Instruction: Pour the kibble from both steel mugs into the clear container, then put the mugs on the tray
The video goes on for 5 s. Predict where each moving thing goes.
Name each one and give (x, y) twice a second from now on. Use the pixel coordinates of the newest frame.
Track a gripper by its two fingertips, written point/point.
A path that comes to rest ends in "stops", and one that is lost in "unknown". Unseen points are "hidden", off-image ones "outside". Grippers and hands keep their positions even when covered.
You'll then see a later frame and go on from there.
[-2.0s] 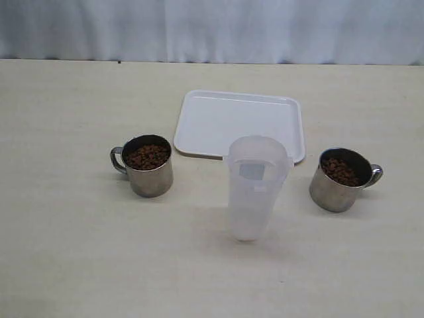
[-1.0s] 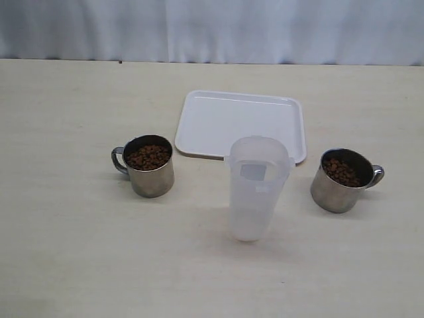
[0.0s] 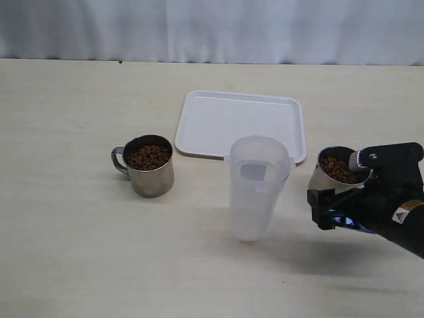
steel mug: (338, 178) (337, 176) (344, 173) (351, 172) (372, 159) (399, 133) (390, 132) (372, 133) (335, 129) (323, 112) (308, 116)
robot's right gripper: (324, 197)/(367, 190) (326, 186)/(368, 180) (336, 176)/(376, 172) (326, 174)/(364, 168) (359, 163)/(398, 161) (378, 120)/(418, 127) (375, 129)/(419, 126) (357, 142)/(403, 125) (320, 144)/(358, 111) (306, 130)/(339, 90) (299, 133)/(318, 90)

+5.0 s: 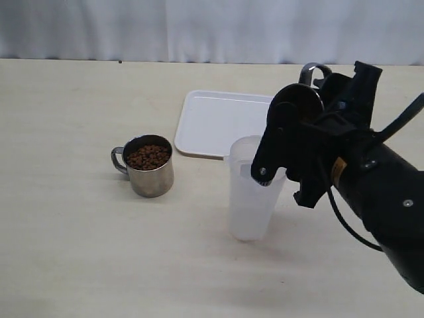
steel mug: (308, 116) (303, 105) (299, 104) (294, 105) (291, 99) (290, 93) (290, 93) (289, 93) (287, 91) (285, 91) (282, 92)
robot's right gripper: (299, 133)/(318, 90) (296, 117)/(308, 71) (300, 116)/(303, 71) (292, 115)/(289, 70) (295, 114)/(284, 71) (293, 104)/(280, 61) (294, 104)/(275, 64) (296, 103)/(274, 65) (298, 101)/(271, 67) (298, 100)/(269, 68) (296, 101)/(266, 69)

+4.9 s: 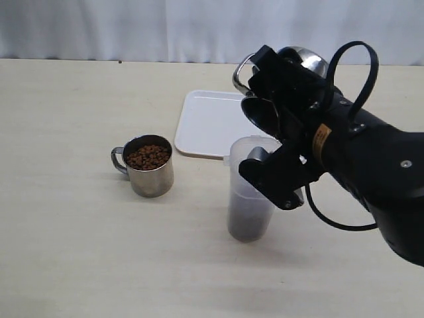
steel mug: (283, 91) (280, 94) (270, 74) (261, 80) (267, 86) (284, 93) (268, 104) (305, 74) (365, 44) (354, 61) (334, 128)
robot's right gripper: (296, 101)/(266, 69) (291, 104)/(261, 72) (286, 82)/(249, 56) (277, 82)/(233, 71) (291, 86)/(243, 81) (302, 88)/(255, 81) (285, 97)/(238, 88) (307, 75)/(275, 36) (354, 69)/(374, 12) (352, 78)/(390, 56) (323, 131)/(348, 118)

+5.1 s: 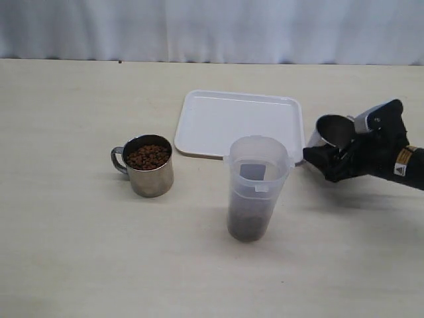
robot's right gripper: (318, 149)/(341, 135) (318, 153)/(345, 136) (392, 125)/(419, 121) outside outside outside outside outside outside outside outside

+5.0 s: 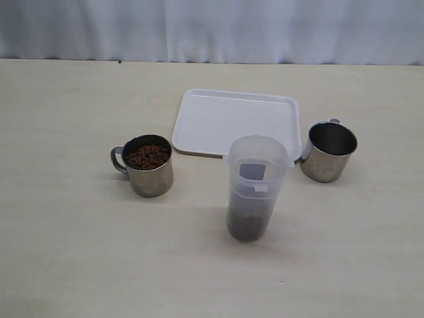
steel mug: (147, 166) (147, 166) (147, 166) (147, 166) (147, 166) (149, 165) (158, 163) stops
robot's left gripper: outside outside outside (87, 234)/(94, 239) (135, 211)/(163, 239) (137, 202)/(163, 229) (150, 179)/(174, 205) (145, 189)/(162, 219) (155, 179)/(171, 209) (173, 173)/(187, 200) (182, 172)/(194, 195)

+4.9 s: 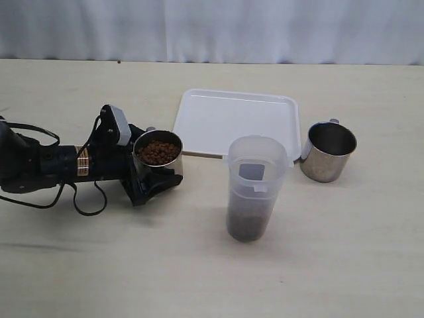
steel mug: (158, 160) (161, 157) (156, 119) (178, 116) (201, 112) (219, 109) (224, 111) (225, 106) (225, 100) (223, 105) (224, 105)
robot's left gripper: (180, 170)/(193, 197) (182, 171)/(194, 194) (167, 133)/(183, 160) (203, 122)/(221, 161) (204, 114)/(223, 154) (209, 114)/(226, 156) (216, 115)/(230, 157) (225, 103)/(234, 147) (225, 95)/(231, 140) (226, 102)/(229, 145) (229, 104)/(228, 146)

